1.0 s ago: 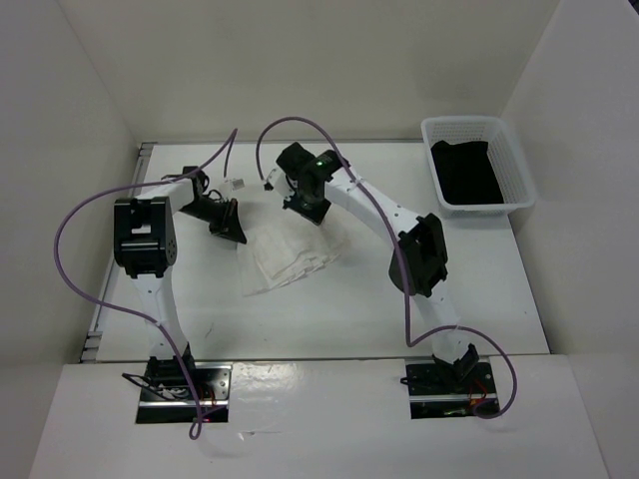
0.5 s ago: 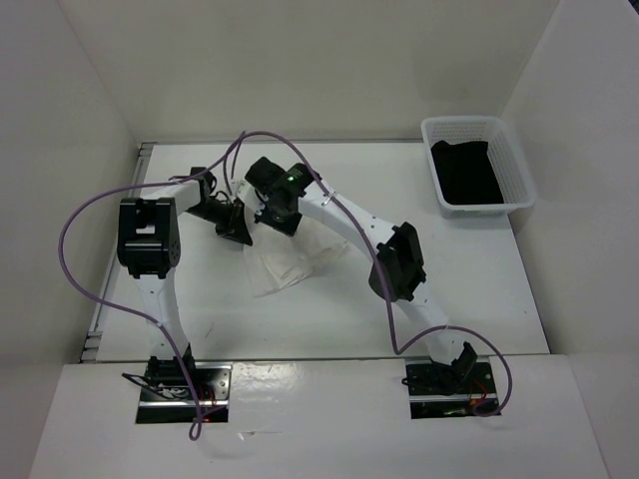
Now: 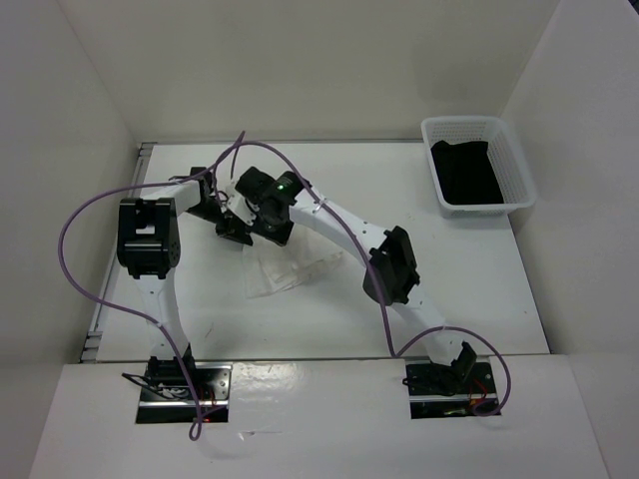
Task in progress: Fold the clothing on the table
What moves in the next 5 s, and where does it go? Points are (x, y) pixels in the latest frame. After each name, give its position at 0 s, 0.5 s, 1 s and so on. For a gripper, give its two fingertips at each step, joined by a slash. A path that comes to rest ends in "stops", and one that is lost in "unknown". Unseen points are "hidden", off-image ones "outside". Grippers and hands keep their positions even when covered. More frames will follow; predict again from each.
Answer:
white pleated skirt: (289, 257) (283, 260) (283, 260) (277, 260) stops
robot's left gripper: (253, 243)/(253, 243) (253, 244)/(253, 244) (255, 244)/(255, 244) (255, 244)/(255, 244) (207, 239)/(225, 238) (232, 223)/(244, 225) (252, 246)/(256, 242) (255, 254)/(258, 247) (222, 207)/(235, 212) (197, 237)/(220, 237) (198, 242)/(221, 242)
robot's right gripper: (280, 244)/(280, 244) (267, 246)/(267, 246) (248, 262)/(252, 250) (244, 270)/(251, 249) (273, 239)/(283, 218) (312, 226)/(325, 208) (316, 235)/(328, 217) (312, 228)/(325, 209) (296, 230)/(305, 212) (304, 258)/(308, 249) (299, 257)/(302, 249)

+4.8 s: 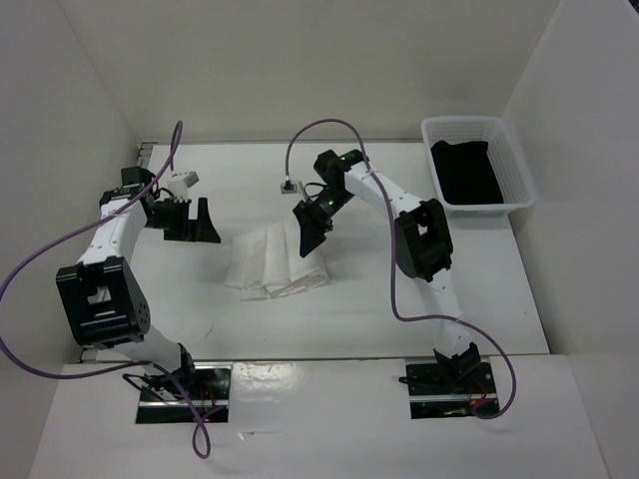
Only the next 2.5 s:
robot's left gripper: (197, 239)/(220, 239) (199, 243)/(221, 243) (202, 248)/(223, 247) (190, 237)/(215, 238) (153, 239)/(184, 234) (147, 238)/(178, 233)
robot's right gripper: (300, 256)/(304, 249) (297, 268)/(300, 263) (306, 280)/(308, 276) (345, 211)/(356, 198) (433, 236)/(460, 236) (439, 228)/(467, 228)

